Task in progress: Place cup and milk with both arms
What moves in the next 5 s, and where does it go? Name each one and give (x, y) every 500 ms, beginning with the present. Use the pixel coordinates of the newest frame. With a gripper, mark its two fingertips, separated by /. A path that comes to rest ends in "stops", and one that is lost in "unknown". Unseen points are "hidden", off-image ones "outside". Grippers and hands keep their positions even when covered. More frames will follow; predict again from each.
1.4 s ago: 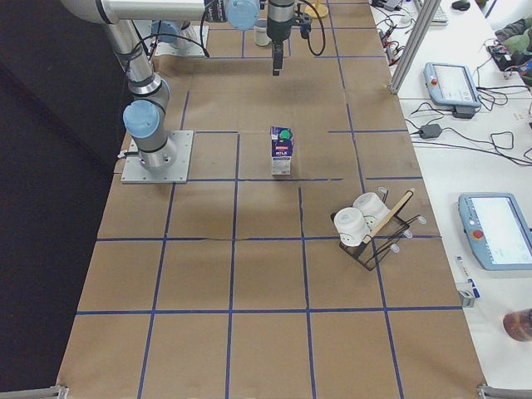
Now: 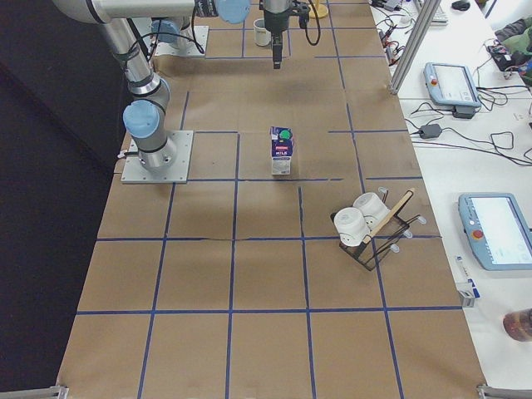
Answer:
white mug: (263, 32) (263, 32) (263, 32) (263, 32) (263, 32) (263, 32) (263, 32) (263, 32) (274, 39) (294, 51) (314, 63)
robot's left gripper: outside/(263, 10) (262, 0)/(262, 11) (264, 3)/(263, 13) (266, 11)/(265, 20) (268, 14)/(267, 22) (266, 15)/(266, 24) (263, 20)/(262, 27) (262, 25)/(262, 28) (265, 23)/(265, 23) (281, 30)/(281, 31) (311, 54)/(311, 55)

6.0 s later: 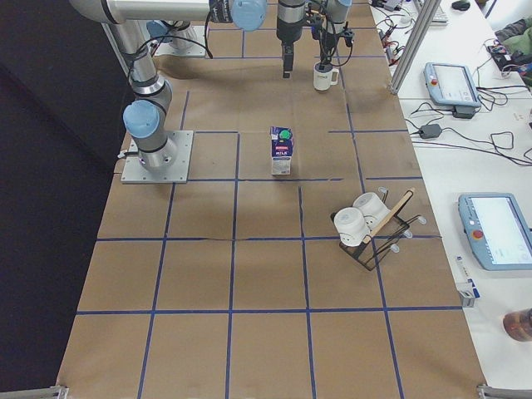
blue and white milk carton: (282, 150) (282, 150) (282, 150) (282, 150) (282, 150) (282, 150) (282, 150) (282, 150) (288, 144) (301, 130) (313, 117)
robot's left gripper: (321, 67)/(322, 68) (321, 67)/(321, 69) (317, 45)/(319, 57) (287, 6)/(287, 17) outside/(262, 0) stops
robot's right gripper: (285, 60)/(286, 78) (287, 66)/(287, 83) (288, 70)/(289, 88) (286, 88)/(288, 108) (283, 98)/(287, 119) (285, 108)/(288, 128) (283, 123)/(286, 142) (280, 128)/(283, 147) (280, 133)/(282, 147) (289, 132)/(290, 140) (308, 109)/(309, 118)

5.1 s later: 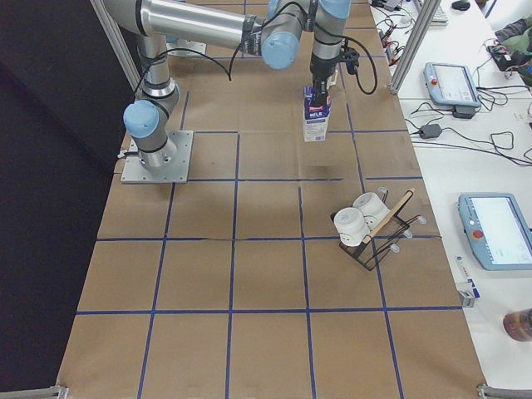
blue and white milk carton: (316, 114) (330, 97) (344, 80) (342, 78) (334, 80) (333, 81) stops
robot's right gripper: (315, 101)/(315, 109) (338, 75)/(339, 82) (347, 64)/(348, 71) (347, 64)/(348, 71) (336, 67)/(337, 73) (337, 65)/(338, 75) (344, 60)/(350, 74) (326, 60)/(332, 77) (299, 62)/(303, 78) (278, 59)/(277, 76) (272, 61)/(271, 77)

